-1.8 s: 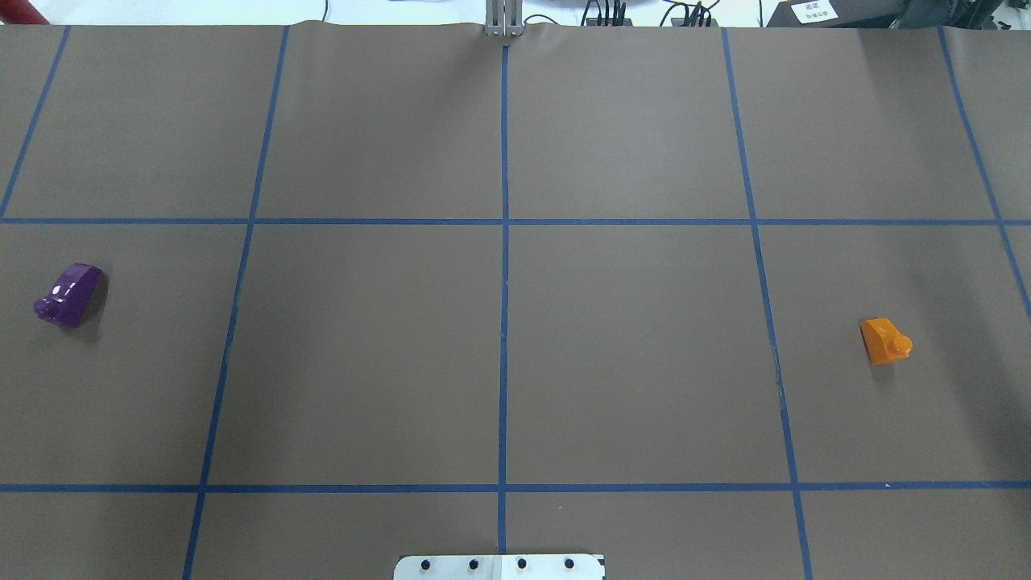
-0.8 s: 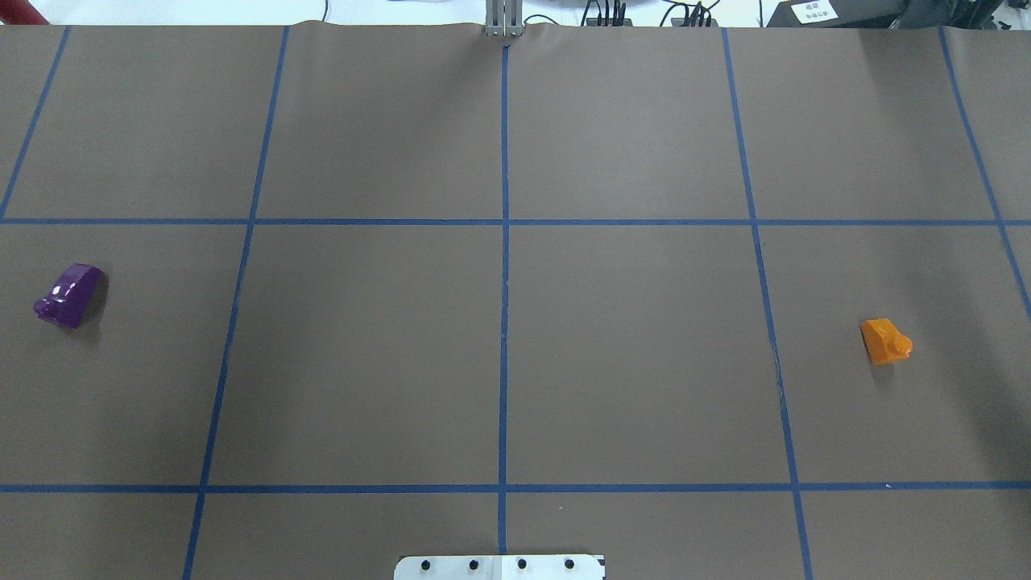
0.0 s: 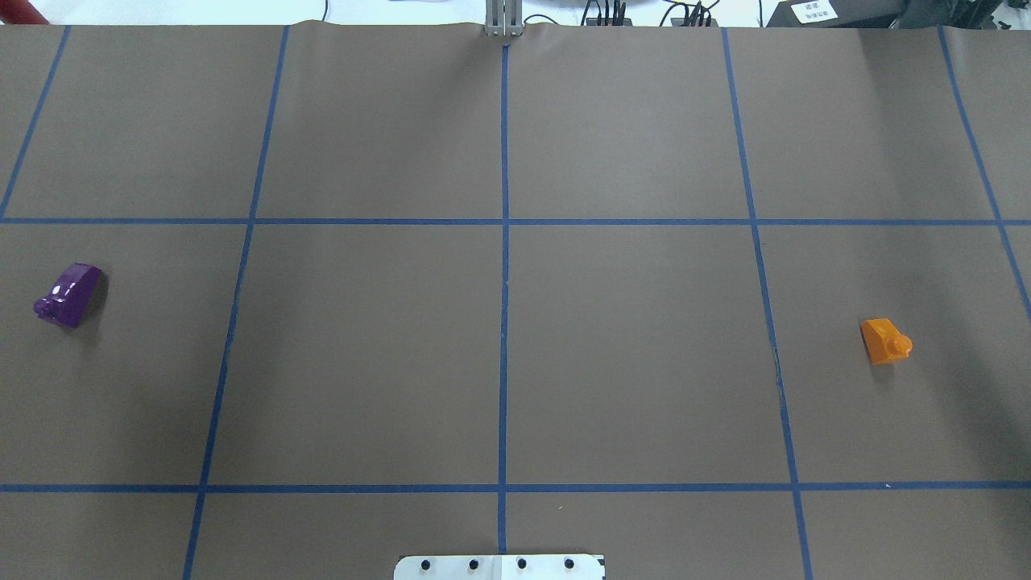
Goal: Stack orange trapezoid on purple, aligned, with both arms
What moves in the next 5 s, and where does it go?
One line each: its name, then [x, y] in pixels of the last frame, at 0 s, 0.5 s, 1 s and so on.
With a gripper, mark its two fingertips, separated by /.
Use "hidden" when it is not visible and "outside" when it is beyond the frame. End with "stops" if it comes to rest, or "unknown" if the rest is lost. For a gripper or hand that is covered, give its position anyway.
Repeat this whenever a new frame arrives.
purple trapezoid block: [69, 296] [69, 296] [75, 292] [81, 286] [90, 279] [235, 288] [328, 301] [411, 314] [494, 327] [504, 332] [503, 336]
robot's left gripper: outside [3, 287]/[55, 299] [31, 300]/[79, 311] [59, 299]/[78, 304] [87, 279]/[106, 284] [208, 292]/[230, 295] [381, 324]/[405, 326] [480, 326]/[503, 327] [493, 337]/[516, 339] [492, 344]/[515, 345] [490, 348]/[514, 350]

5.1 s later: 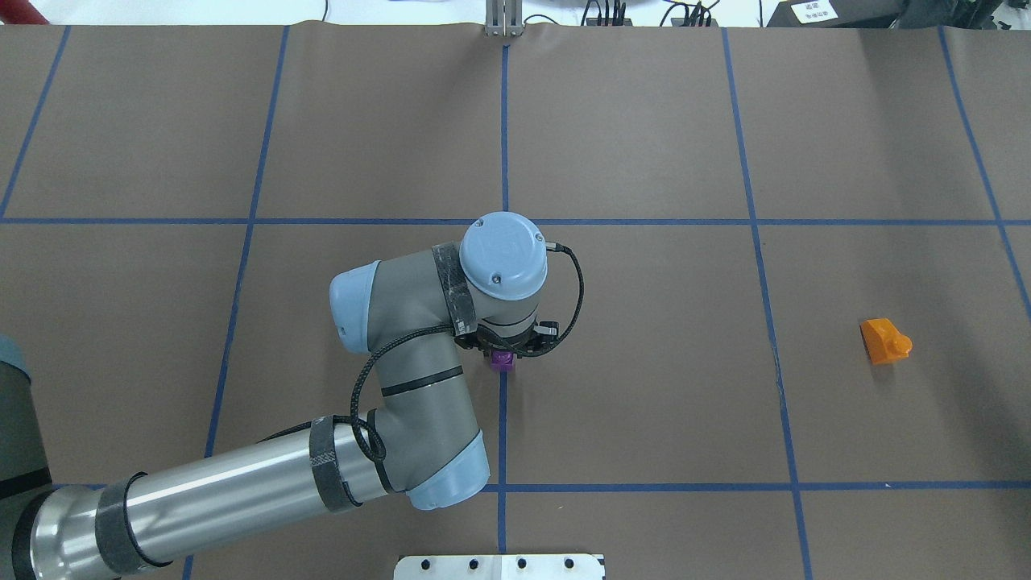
orange trapezoid block: [884, 342] [884, 342] [884, 342] [884, 342] [884, 342] [884, 342] [884, 342] [880, 339] [856, 320] [757, 313] [614, 320]
robot's left gripper: [488, 348]/[516, 351] [475, 334]/[536, 339] [401, 300]/[469, 312] [235, 264]/[302, 289] [153, 255]/[217, 285] [152, 257]/[216, 286] [155, 258]/[219, 286] [155, 258]/[219, 286] [154, 259]/[219, 287] [150, 264]/[221, 282] [152, 266]/[227, 272]
robot's right gripper: outside outside [1022, 234]/outside [966, 237]/[1023, 228] [876, 279]/[933, 278] [860, 316]/[916, 315] [864, 340]/[913, 337] [868, 344]/[889, 343] [821, 310]/[843, 309] [704, 280]/[728, 282] [565, 306]/[590, 310]

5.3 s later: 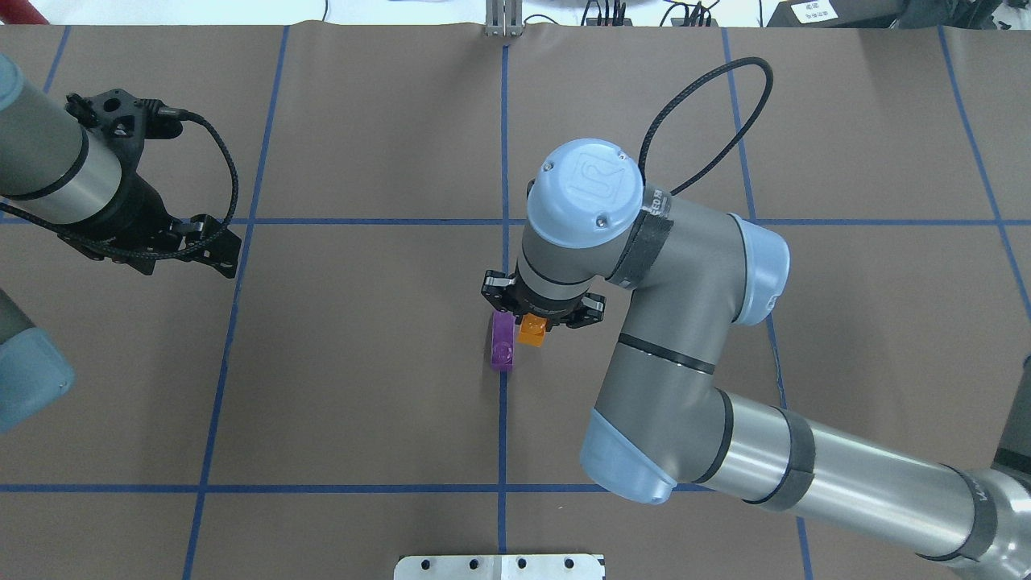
orange trapezoid block: [533, 324] [507, 331] [506, 337] [506, 338] stops
robot's right gripper: [519, 319]/[544, 324] [492, 334]/[515, 340] [494, 337]/[517, 343] [494, 338]/[517, 344] [495, 338]/[518, 344] [496, 337]/[519, 343] [495, 338]/[518, 344] [496, 345]/[518, 350] [497, 346]/[520, 351] [473, 329]/[534, 341] [488, 277]/[552, 293]

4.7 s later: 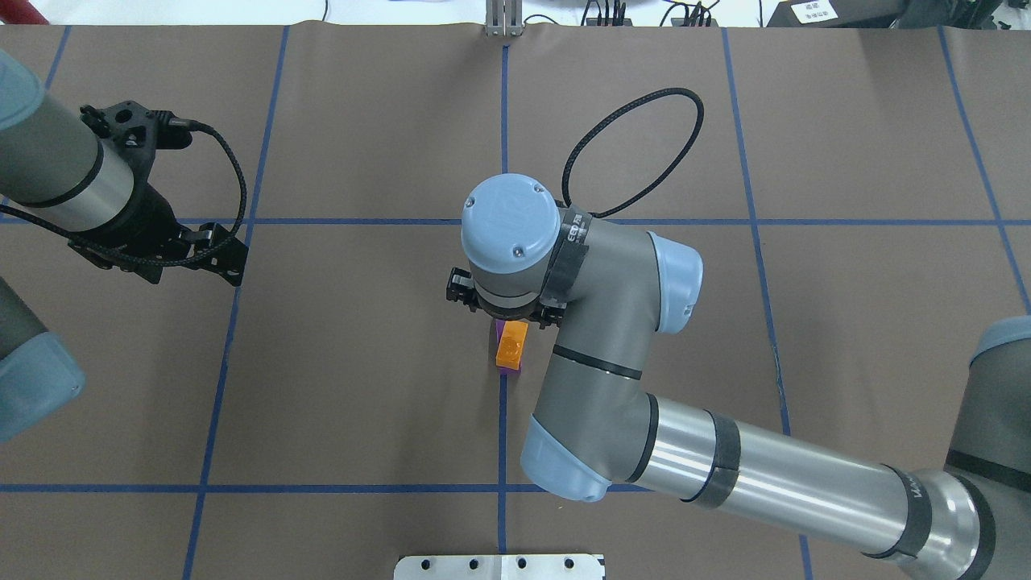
robot's left gripper: [161, 275]/[236, 278] [105, 276]/[178, 290] outside/[13, 252] outside outside outside stops
robot's right gripper: [475, 309]/[538, 324] [512, 251]/[580, 264] [653, 208]/[727, 208] [878, 183]/[947, 169] outside outside outside outside outside outside outside

